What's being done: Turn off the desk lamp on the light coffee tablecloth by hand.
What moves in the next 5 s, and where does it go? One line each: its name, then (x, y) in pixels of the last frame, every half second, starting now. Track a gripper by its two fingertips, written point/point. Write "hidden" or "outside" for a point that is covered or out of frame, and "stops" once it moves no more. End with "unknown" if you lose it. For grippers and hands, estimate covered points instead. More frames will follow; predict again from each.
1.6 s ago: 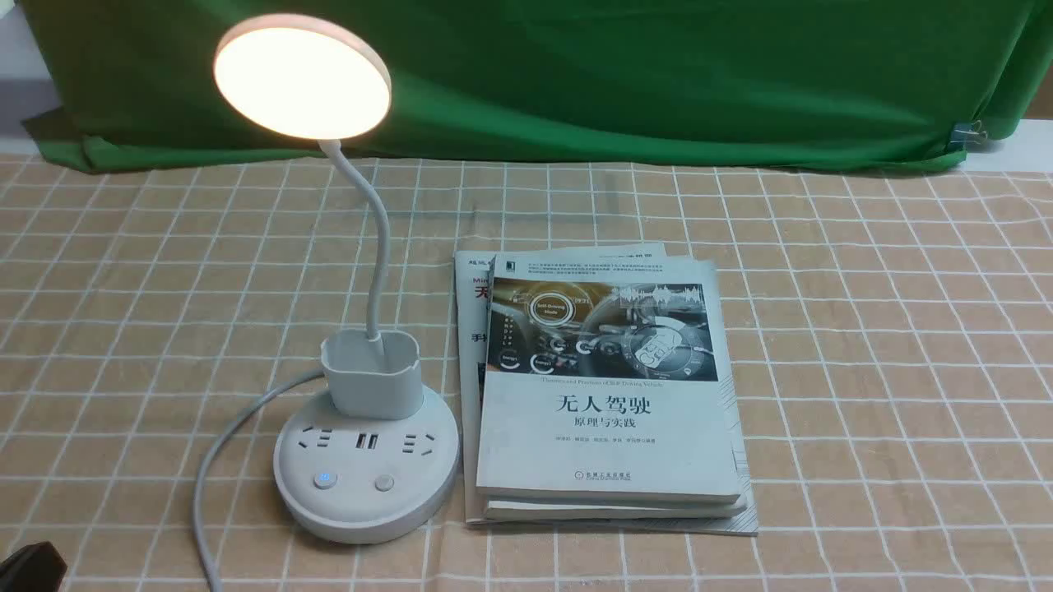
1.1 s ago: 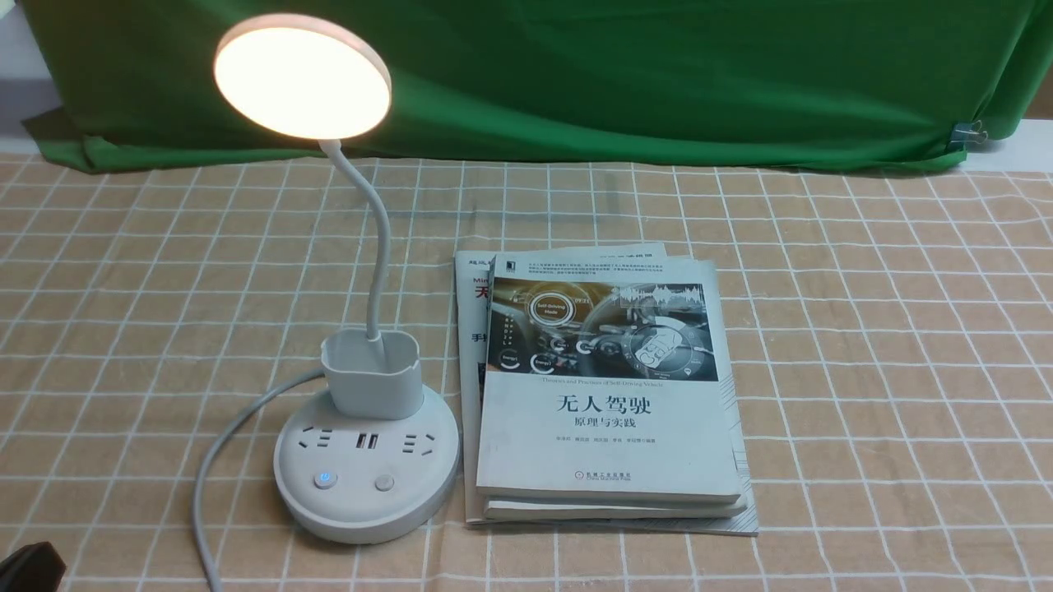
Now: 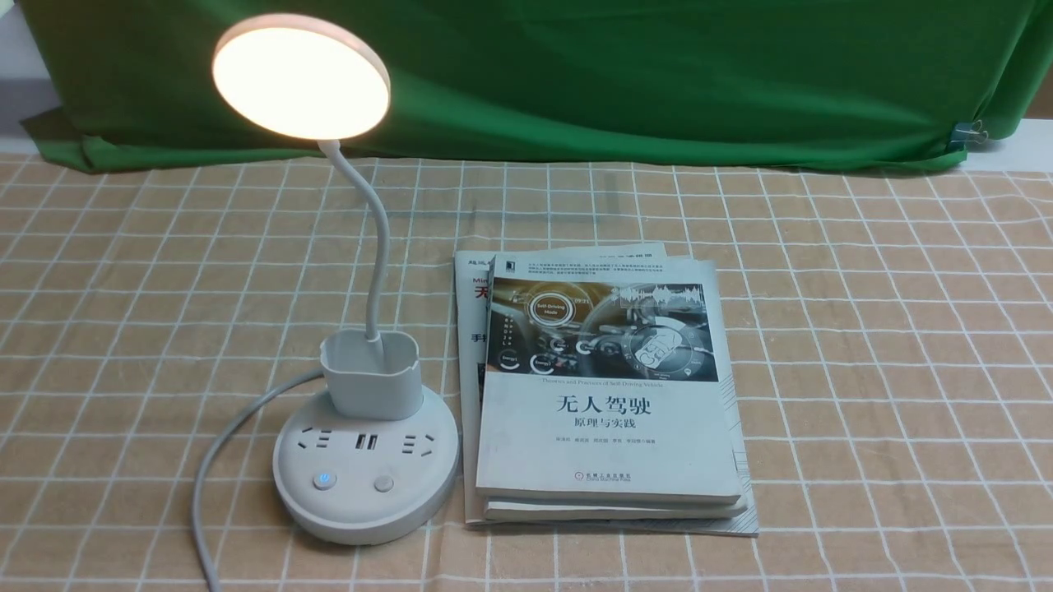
robot's left gripper: outside (56, 505)/(58, 505) (216, 539)/(217, 539) (389, 482)/(389, 482) (394, 510)/(394, 510) (386, 468)/(386, 468) (388, 494)/(389, 494) (386, 492)/(387, 492) (391, 481)/(391, 481) (395, 499)/(395, 499) (389, 464)/(389, 464)

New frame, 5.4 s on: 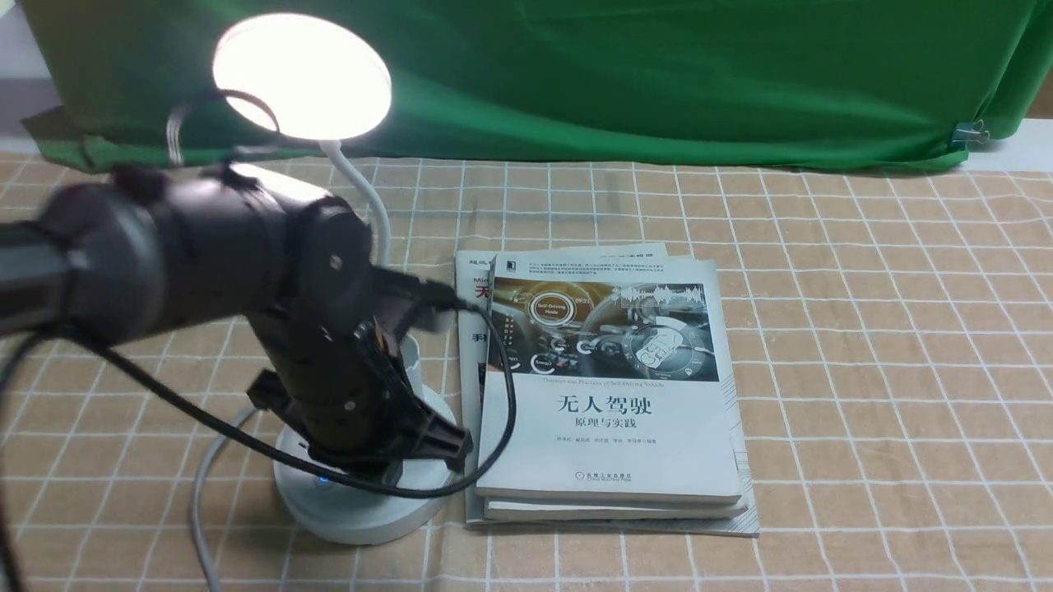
robot's left gripper: (395, 496)/(395, 497) (392, 494)/(392, 494) (327, 483)/(327, 483) (195, 496)/(196, 497) (179, 564)/(180, 564) (125, 537)/(126, 537) (33, 548)/(33, 548) (53, 573)/(54, 573) stops

